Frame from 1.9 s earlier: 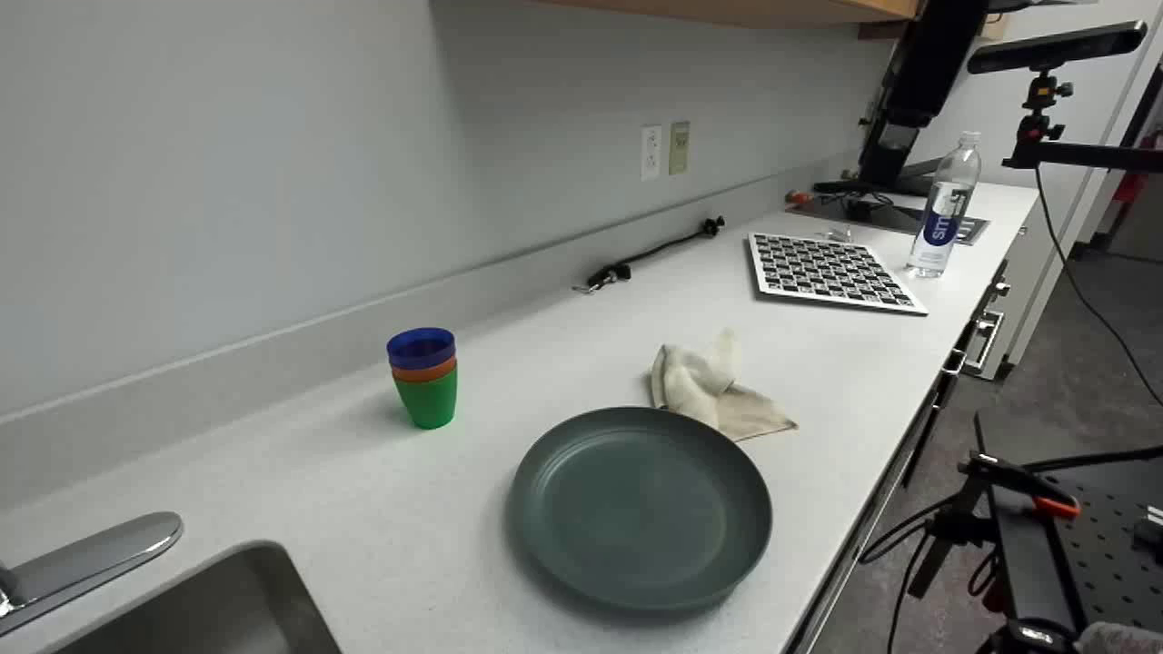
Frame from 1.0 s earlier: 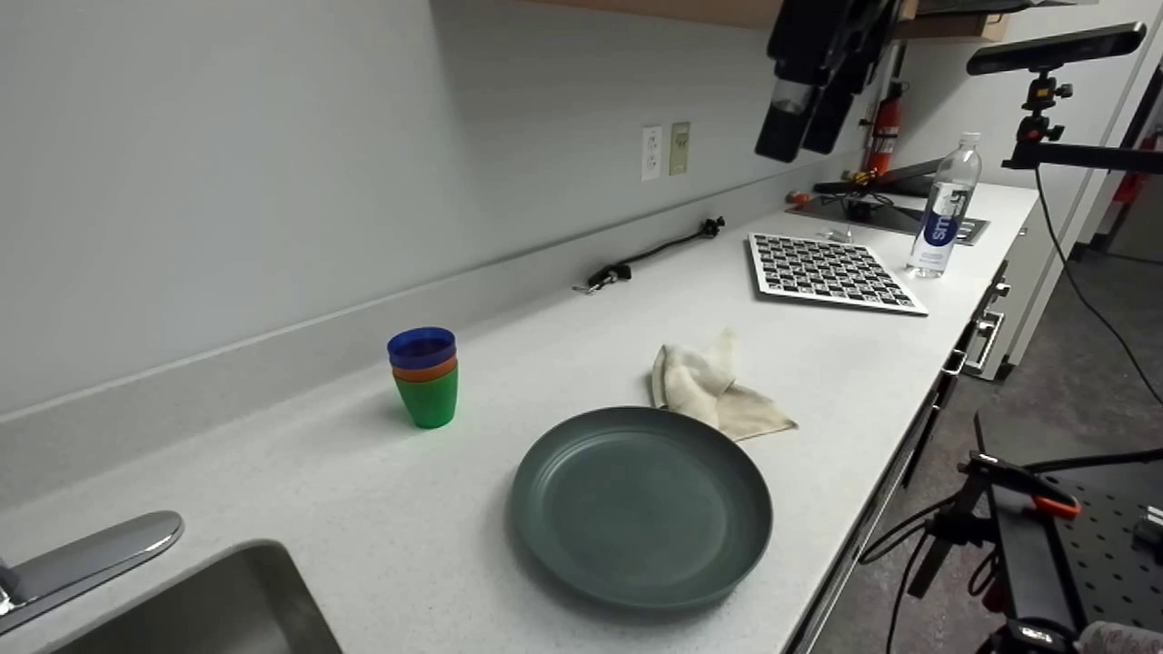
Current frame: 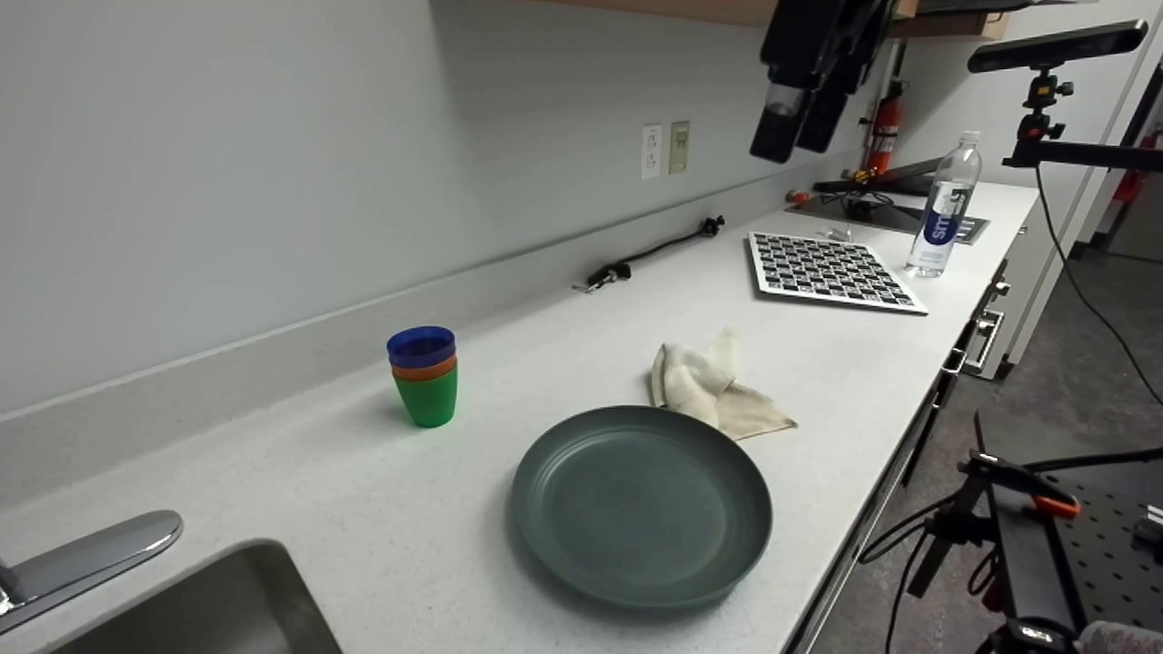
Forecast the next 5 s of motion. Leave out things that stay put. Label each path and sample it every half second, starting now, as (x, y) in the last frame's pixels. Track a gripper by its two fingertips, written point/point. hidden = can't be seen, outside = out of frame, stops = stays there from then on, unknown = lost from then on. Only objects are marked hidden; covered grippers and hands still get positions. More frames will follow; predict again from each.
gripper: (807, 147)/(767, 157) (777, 163)/(730, 175) (776, 232)/(728, 249) (780, 274)/(730, 291) (779, 281)/(729, 300) (761, 321)/(711, 342) (739, 340)/(693, 363) (736, 347)/(692, 369) (736, 347)/(692, 369) (719, 355)/(676, 377) (730, 373)/(692, 393)

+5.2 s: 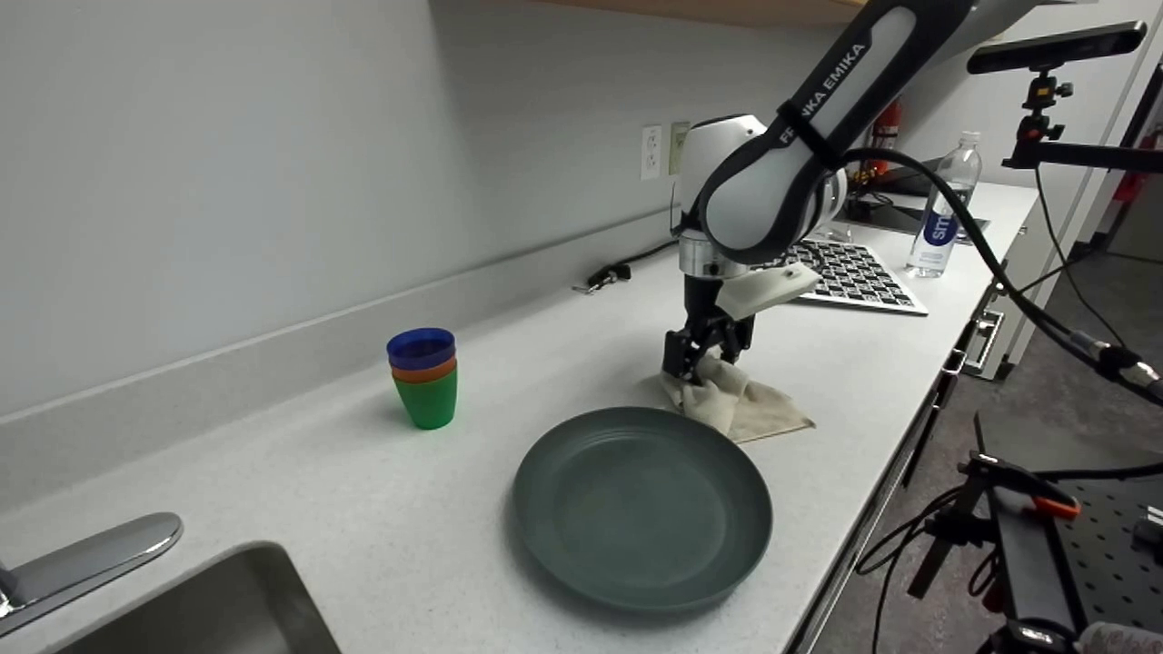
cream cloth towel: (730, 400) (741, 401) (749, 370) (757, 314) (773, 262) (796, 219) (800, 202) (779, 117) (770, 42) (735, 11) (723, 4)
gripper: (725, 378)/(696, 392) (723, 386)/(717, 389) (731, 363)/(731, 363) (746, 304)/(746, 304) (755, 259)/(755, 259) (778, 213)/(778, 213) (785, 207)/(785, 207) (760, 108)/(760, 108) outside outside outside

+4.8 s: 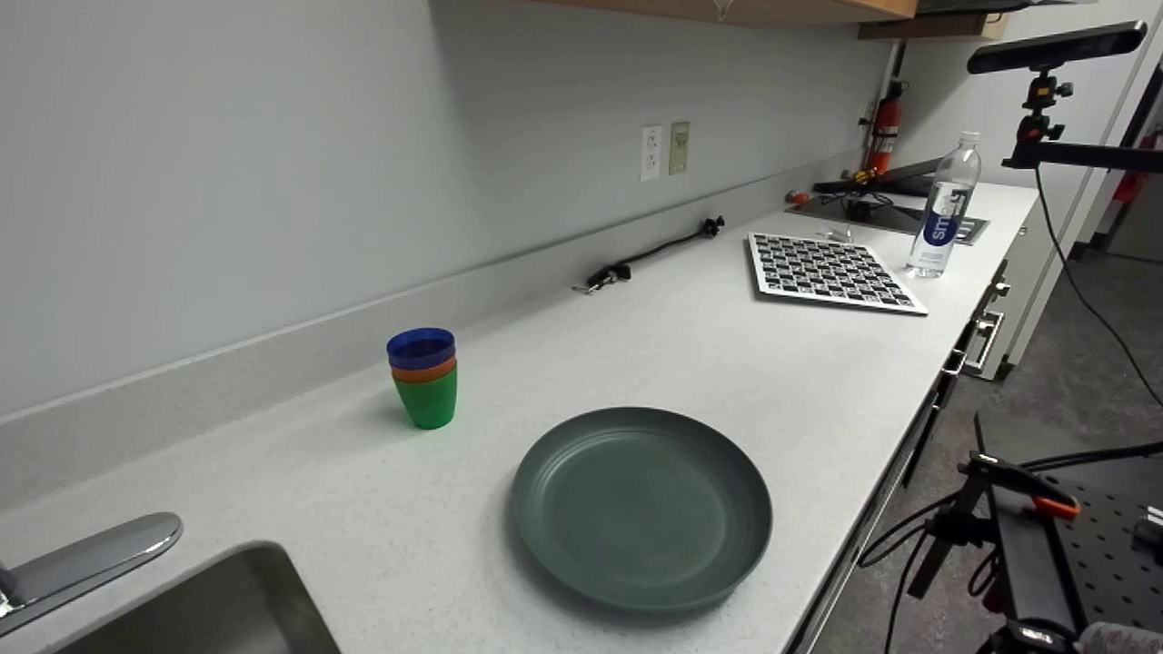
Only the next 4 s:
cream cloth towel: (723, 4) hidden (689, 69) (699, 134) (689, 122) (703, 58) hidden hidden hidden
gripper: outside outside (686, 37)/(686, 37) (696, 132)/(696, 132) (678, 115)/(678, 115) (698, 20)/(698, 20) outside outside outside

